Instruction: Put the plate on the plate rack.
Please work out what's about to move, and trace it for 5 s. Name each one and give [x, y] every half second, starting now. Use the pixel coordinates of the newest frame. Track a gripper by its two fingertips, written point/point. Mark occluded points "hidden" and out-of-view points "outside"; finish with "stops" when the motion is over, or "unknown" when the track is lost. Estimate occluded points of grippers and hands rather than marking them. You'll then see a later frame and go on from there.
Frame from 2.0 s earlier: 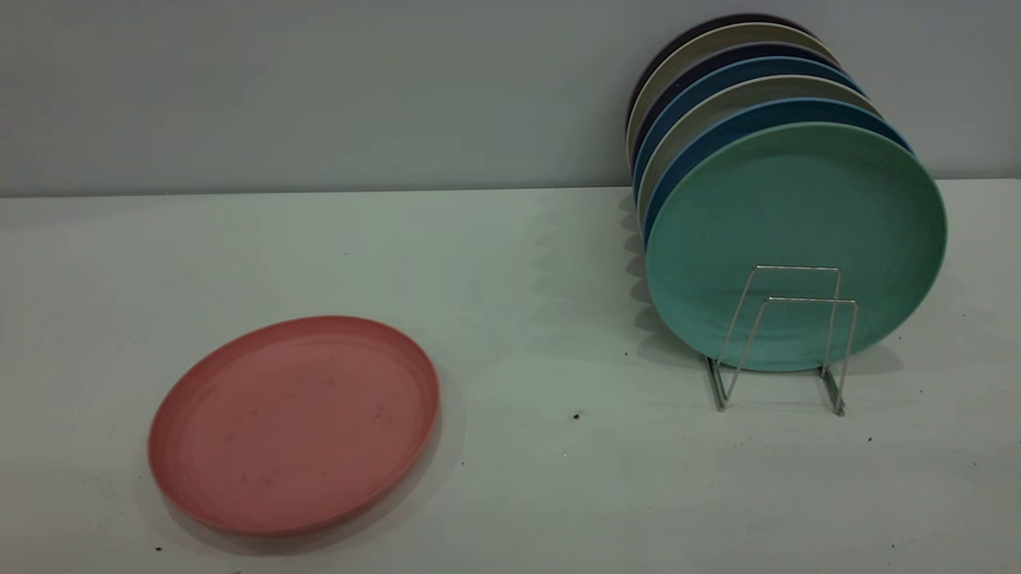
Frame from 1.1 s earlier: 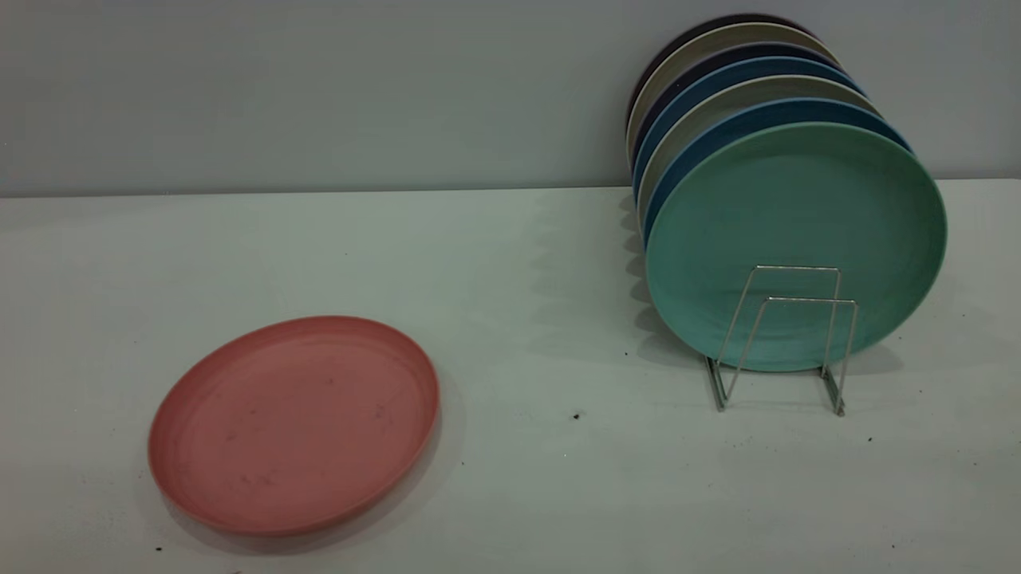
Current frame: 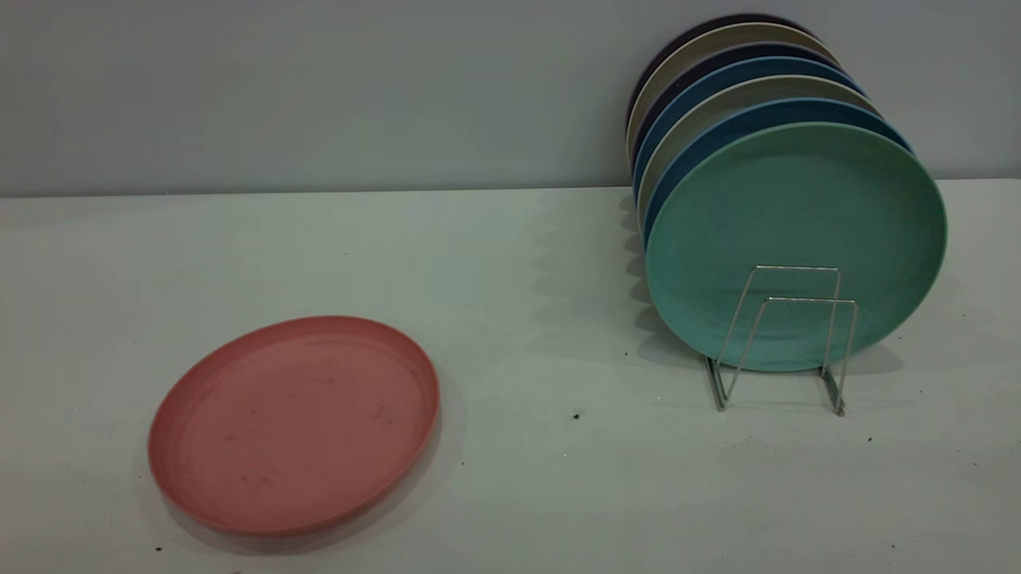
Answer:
pink plate: [294, 424] [294, 424] [294, 424] [294, 424] [294, 424] [294, 424] [294, 424] [294, 424] [308, 430] [309, 342] [390, 320]
robot's left gripper: outside outside outside [68, 413]/[130, 395] [93, 455]/[150, 434] [115, 460]/[169, 437] [143, 437]/[193, 412] [149, 455]/[197, 430] [174, 450]/[183, 446] [181, 323]/[182, 323] [232, 285]/[233, 285]
robot's right gripper: outside outside outside outside outside outside outside outside outside outside [873, 247]/[906, 270]

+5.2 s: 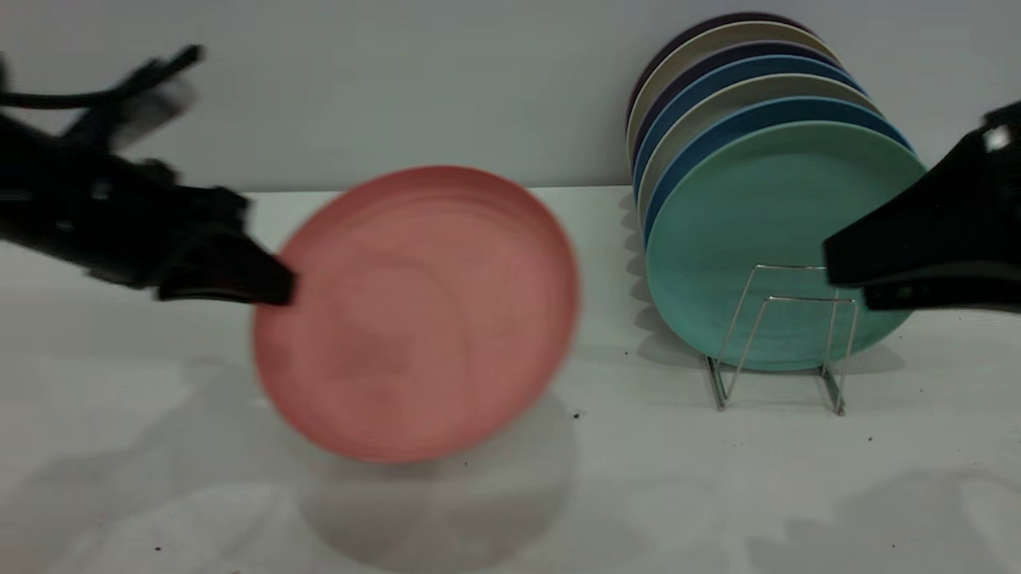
pink plate: [416, 314] [579, 338] [636, 332] [696, 348] [786, 351] [901, 284] [912, 177] [883, 165] [853, 154] [866, 129] [853, 142]
robot's left gripper: [290, 288]/[291, 288] [433, 301]/[434, 301] [474, 295]/[476, 295] [530, 300]/[533, 299] [394, 262]/[411, 251] [283, 258]/[309, 238] [277, 261]/[304, 244] [272, 262]/[299, 246] [268, 263]/[296, 248] stops
robot's right gripper: [830, 264]/[860, 287] [795, 304]/[823, 323] [780, 307]/[808, 327] [758, 325]/[772, 335] [853, 332]/[864, 336] [958, 241]/[964, 231] [979, 74]/[984, 61] [928, 86]/[930, 72] [883, 104]/[884, 89] [899, 72]/[901, 57] [883, 94]/[885, 79]

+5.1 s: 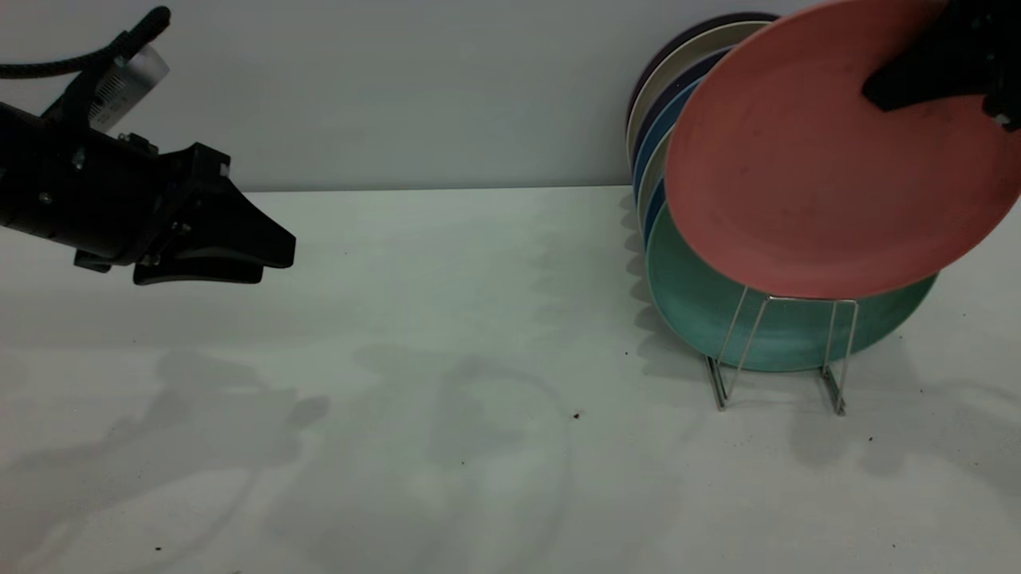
pink plate: [850, 145] [841, 171] [812, 277] stops
robot's left gripper: [262, 265]/[291, 250] [262, 265]/[291, 250] [262, 265]/[291, 250] [173, 355]/[212, 342] outside outside outside outside outside outside outside
robot's right gripper: [877, 97]/[879, 83] [864, 120]/[866, 100] [846, 108]/[858, 65] [897, 164]/[943, 181] outside outside outside outside outside outside outside

